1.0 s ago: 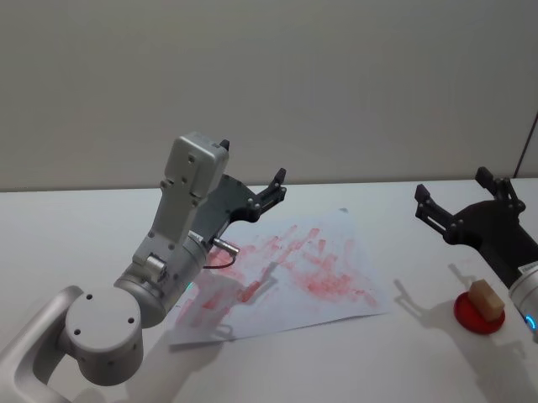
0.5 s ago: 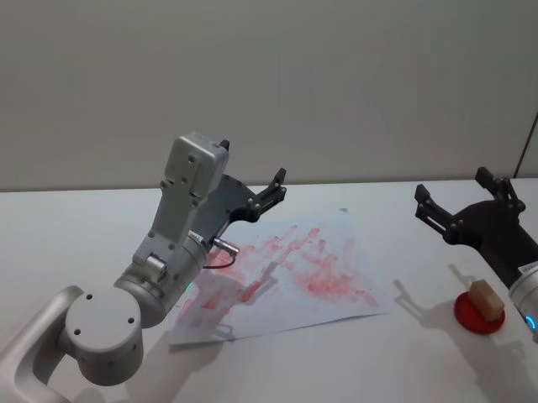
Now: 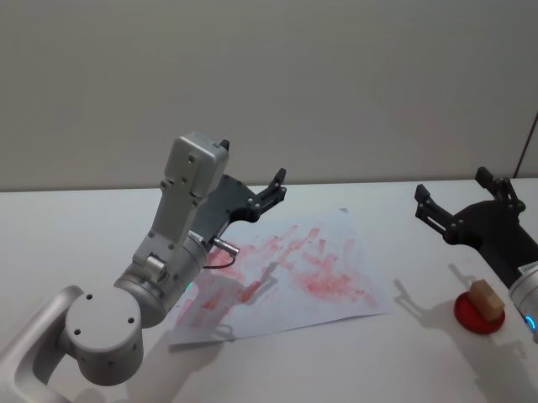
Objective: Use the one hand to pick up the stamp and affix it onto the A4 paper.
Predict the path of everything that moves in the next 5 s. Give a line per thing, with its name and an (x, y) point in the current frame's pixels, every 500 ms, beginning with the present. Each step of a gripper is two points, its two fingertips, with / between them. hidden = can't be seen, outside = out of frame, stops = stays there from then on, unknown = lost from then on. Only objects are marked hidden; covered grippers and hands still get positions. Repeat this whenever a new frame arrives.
wooden block stamp: (486, 301) (486, 301) (486, 301) (486, 301) (486, 301) (486, 301) (488, 300) (491, 295) (478, 271) (438, 234) (396, 244)
robot's right gripper: (420, 192)/(476, 175) (420, 192)/(476, 175) (429, 204)/(486, 187) (461, 257)/(519, 242) (477, 300)/(535, 284) (472, 308)/(526, 290) (474, 307)/(510, 294) (486, 303)/(498, 299) (475, 278)/(487, 273) (428, 229)/(439, 224) (373, 230)/(383, 224)

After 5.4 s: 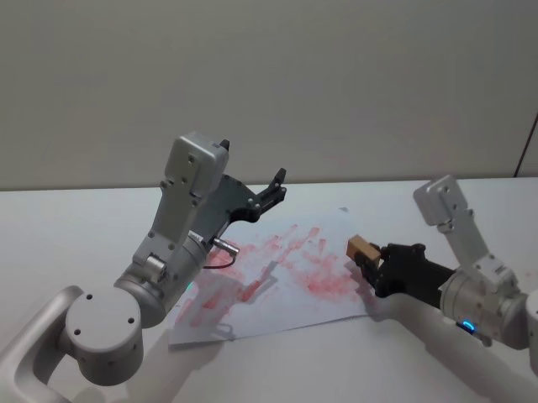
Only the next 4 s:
wooden block stamp: (363, 253) (358, 267) (356, 245) (388, 198) (426, 213) (463, 244) (500, 275) (500, 290) (491, 301)
robot's right gripper: (359, 259)/(368, 252) (354, 275)/(362, 269) (350, 256)/(359, 249) (379, 198)/(389, 193) (451, 203)/(463, 199) (500, 259)/(513, 256) (502, 283)/(515, 280) (490, 295)/(502, 292) (474, 300)/(499, 292)

